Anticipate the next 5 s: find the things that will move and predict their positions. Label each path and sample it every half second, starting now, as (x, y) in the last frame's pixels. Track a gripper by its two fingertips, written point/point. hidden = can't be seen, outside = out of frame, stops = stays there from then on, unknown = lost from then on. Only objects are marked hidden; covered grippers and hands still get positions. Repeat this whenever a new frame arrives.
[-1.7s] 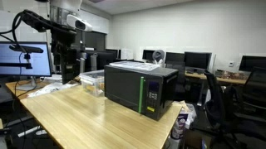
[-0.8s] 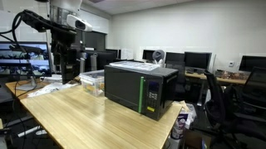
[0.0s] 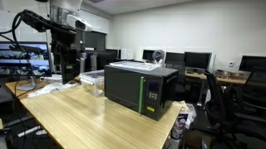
gripper: (67, 74)/(57, 66) (67, 74)/(57, 66) (67, 74)/(57, 66) (67, 74)/(57, 66) (67, 74)/(57, 66) (67, 74)/(57, 66) (79, 71)/(70, 64) (92, 70)/(84, 64) (94, 71)/(85, 65) (101, 69)/(93, 63) (116, 70)/(107, 64)

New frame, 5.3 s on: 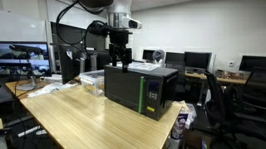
gripper: (124, 73)/(115, 67) (138, 74)/(125, 70) (144, 76)/(129, 73) (146, 78)/(132, 76) (146, 79)/(132, 77) (146, 82)/(135, 79) (143, 82)/(140, 81) stops

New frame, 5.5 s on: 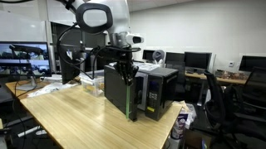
black microwave door with green handle: (119, 91) (115, 92) (111, 93) (108, 94) (108, 94) (108, 94) (108, 94) (107, 94) (107, 94) (102, 94) (97, 94)
gripper: (130, 85)/(127, 85) (120, 86)/(117, 86) (99, 88)/(94, 88) (101, 56)/(88, 56) (114, 51)/(99, 49) (126, 62)/(114, 58) (128, 71)/(116, 67) (128, 77)/(116, 73) (126, 78)/(113, 75) (122, 78)/(108, 76) (117, 76)/(103, 75)

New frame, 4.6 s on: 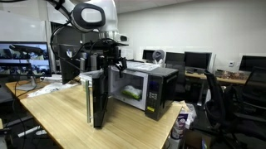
black microwave door with green handle: (101, 94) (96, 94) (91, 94) (87, 93) (84, 92) (81, 91) (79, 90) stops
gripper: (121, 78)/(107, 76) (116, 76)/(102, 75) (110, 73)/(95, 73) (106, 73)/(92, 73) (104, 73)/(89, 74) (100, 71)/(85, 73) (96, 69)/(81, 71) (95, 68)/(79, 71) (94, 67)/(78, 70) (96, 69)/(81, 71) (89, 73)/(74, 68)

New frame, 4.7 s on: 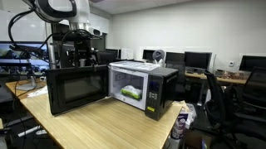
gripper: (94, 72)/(78, 71) (89, 73)/(75, 67) (90, 74)/(76, 67) (88, 73)/(76, 64) (91, 73)/(82, 61) stops

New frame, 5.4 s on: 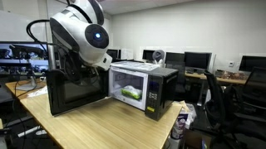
gripper: (89, 74)/(83, 60) (89, 74)/(83, 60) (89, 76)/(83, 62) (92, 87)/(87, 74) (96, 92)/(90, 80) (98, 92)/(92, 82) (98, 92)/(92, 82) (97, 93)/(92, 82) (105, 95)/(101, 85) (111, 97)/(107, 87) (114, 93)/(109, 82)

